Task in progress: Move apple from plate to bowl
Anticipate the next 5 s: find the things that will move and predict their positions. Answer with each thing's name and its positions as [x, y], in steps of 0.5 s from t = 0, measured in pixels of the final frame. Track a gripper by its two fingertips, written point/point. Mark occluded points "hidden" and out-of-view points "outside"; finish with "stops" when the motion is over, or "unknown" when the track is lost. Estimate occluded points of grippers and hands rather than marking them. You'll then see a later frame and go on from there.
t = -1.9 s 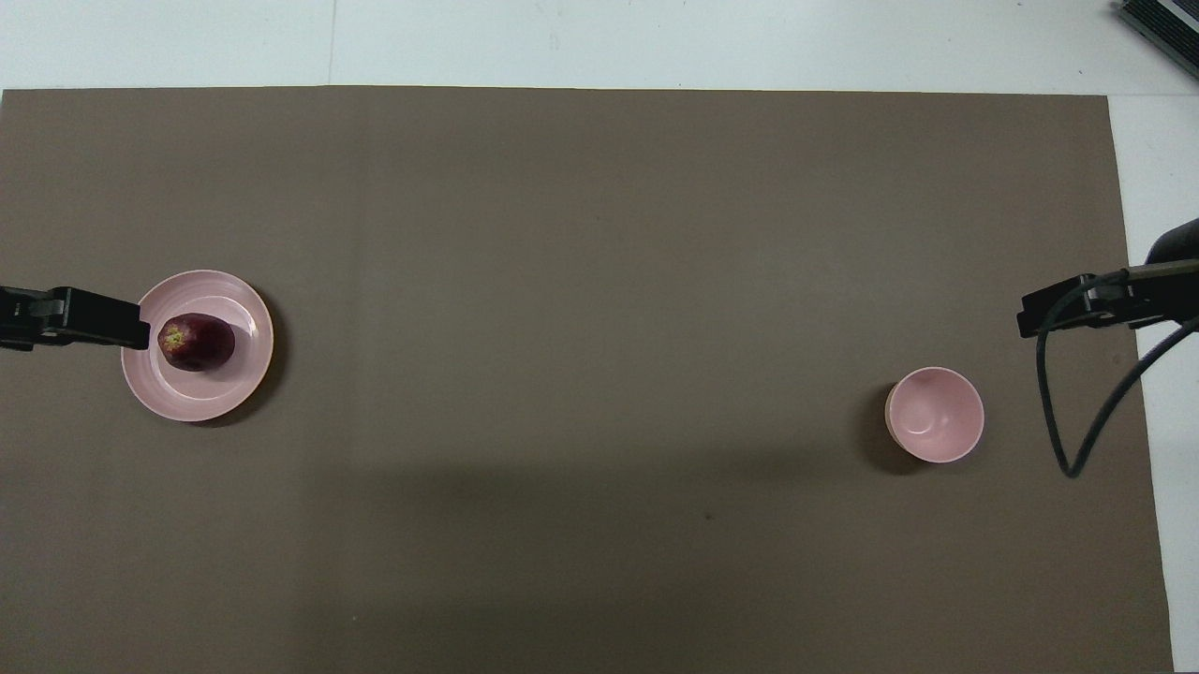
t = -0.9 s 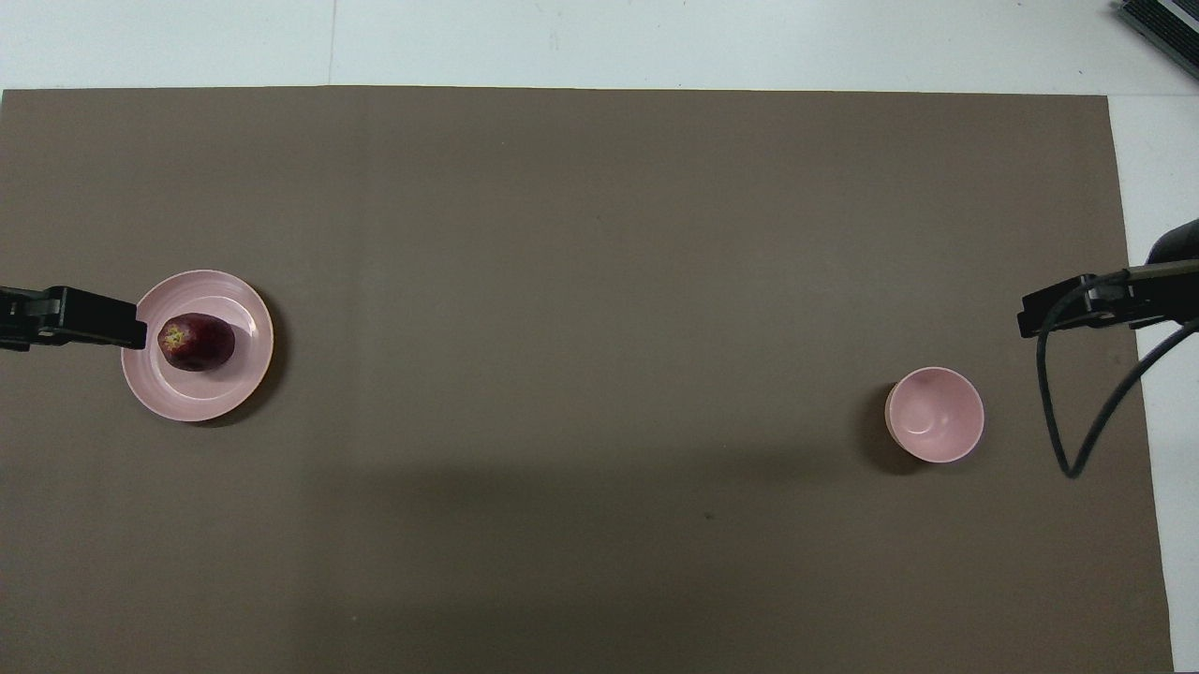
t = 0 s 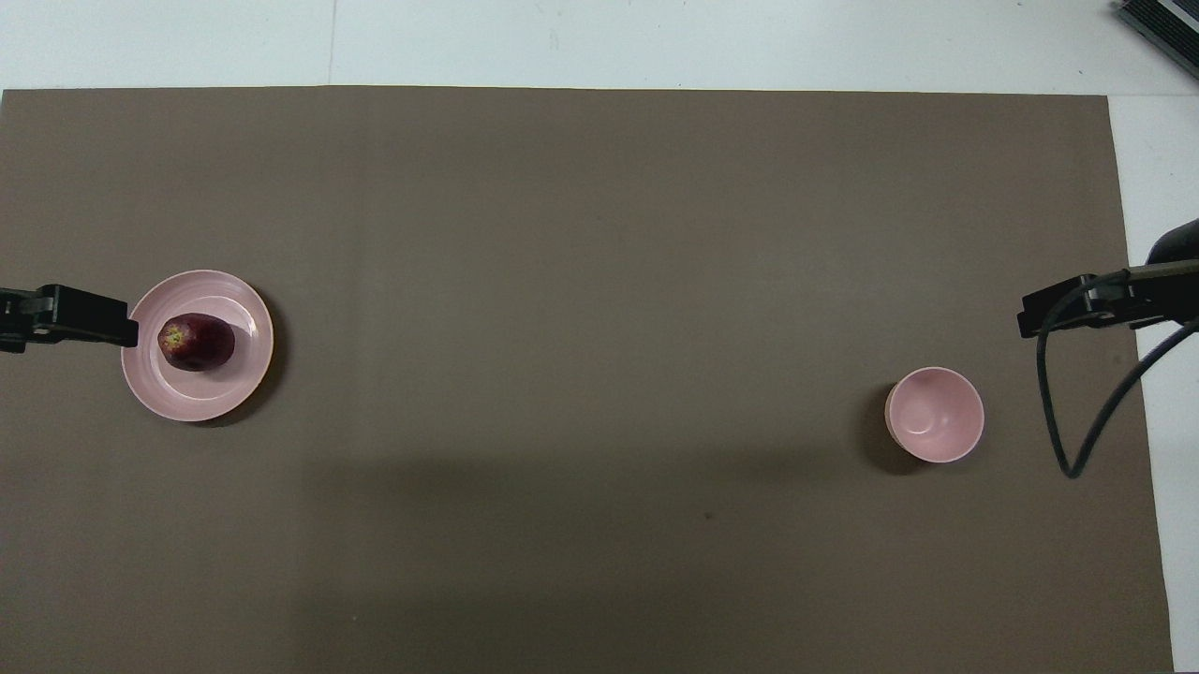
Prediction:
dark red apple: [195, 341] [195, 341] [195, 341] [195, 343] [196, 346] [197, 348] [198, 345] [193, 307] [242, 310] [278, 302] [330, 301]
robot's left gripper: [127, 333]/[20, 339] [129, 294]/[33, 302] [182, 303]/[106, 309] [225, 324]/[157, 330] [230, 341]/[170, 346] [228, 351]/[177, 354] [213, 323]/[161, 325] [235, 307]/[189, 313] [272, 307]/[235, 315] [313, 291]/[293, 306] [371, 294]/[354, 308]
robot's right gripper: [1129, 314]/[1028, 322] [1129, 314]/[1027, 322] [1134, 315]/[1031, 322] [1129, 315]/[1027, 323] [1114, 317]/[1013, 325] [1001, 365]/[917, 338] [846, 392]/[776, 327] [773, 385]/[720, 299] [658, 350]/[633, 253] [528, 347]/[530, 249] [476, 354]/[492, 257]

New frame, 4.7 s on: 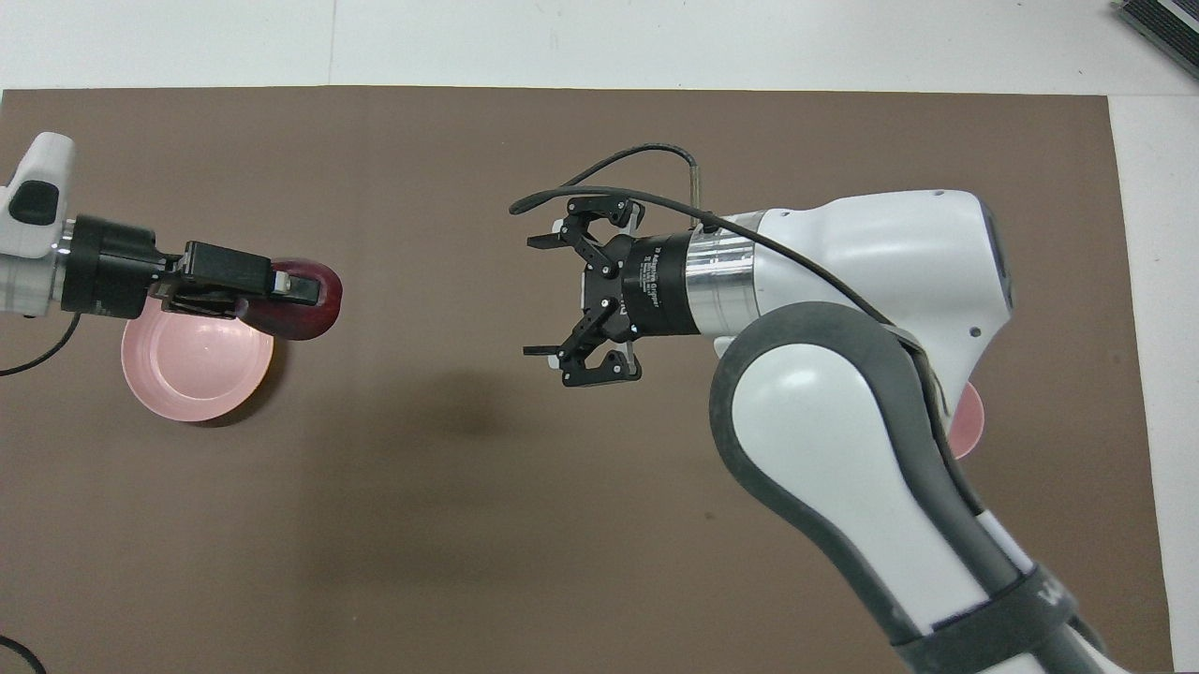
dark red apple: [290, 300] [350, 301] [415, 294] [438, 297] [440, 301] [440, 301] [482, 277] [617, 269] [734, 271] [836, 288] [920, 308]
robot's left gripper: [327, 291]/[311, 307] [394, 292]/[377, 305] [438, 290]/[416, 300] [464, 292]/[438, 300] [465, 297]/[439, 305] [464, 298]/[427, 311] [418, 289]/[370, 302] [322, 290]/[247, 294] [234, 312]/[138, 303] [165, 318]/[52, 308] [155, 313]/[44, 307]
robot's right gripper: [509, 349]/[517, 251] [461, 359]/[477, 264] [454, 348]/[467, 254] [443, 356]/[454, 260] [442, 342]/[449, 268] [436, 346]/[441, 275] [492, 315]/[495, 243] [638, 293]/[624, 222] [781, 290]/[748, 233] [910, 294]/[857, 263] [960, 309]/[899, 294]

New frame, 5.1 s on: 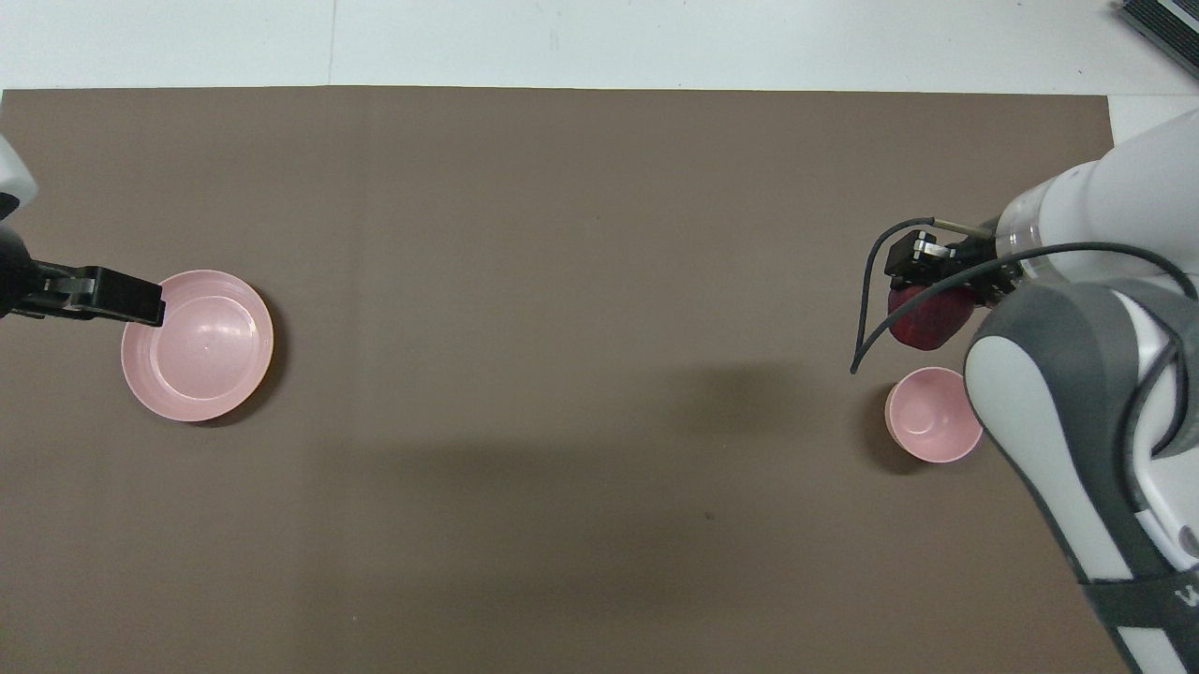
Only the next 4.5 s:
dark red apple: [931, 311] [939, 364] [936, 404] [929, 408] stops
robot's left gripper: [156, 314]/[45, 308] [134, 313]/[23, 310] [137, 314]/[26, 311] [123, 313]/[12, 312] [122, 313]/[11, 312] [111, 312]/outside stops
robot's right gripper: [965, 321]/[904, 306] [962, 377]/[908, 362] [959, 393]/[908, 382] [1007, 371]/[930, 357] [1059, 323]/[971, 316] [1162, 333]/[1057, 323] [1153, 325]/[1049, 316] stops

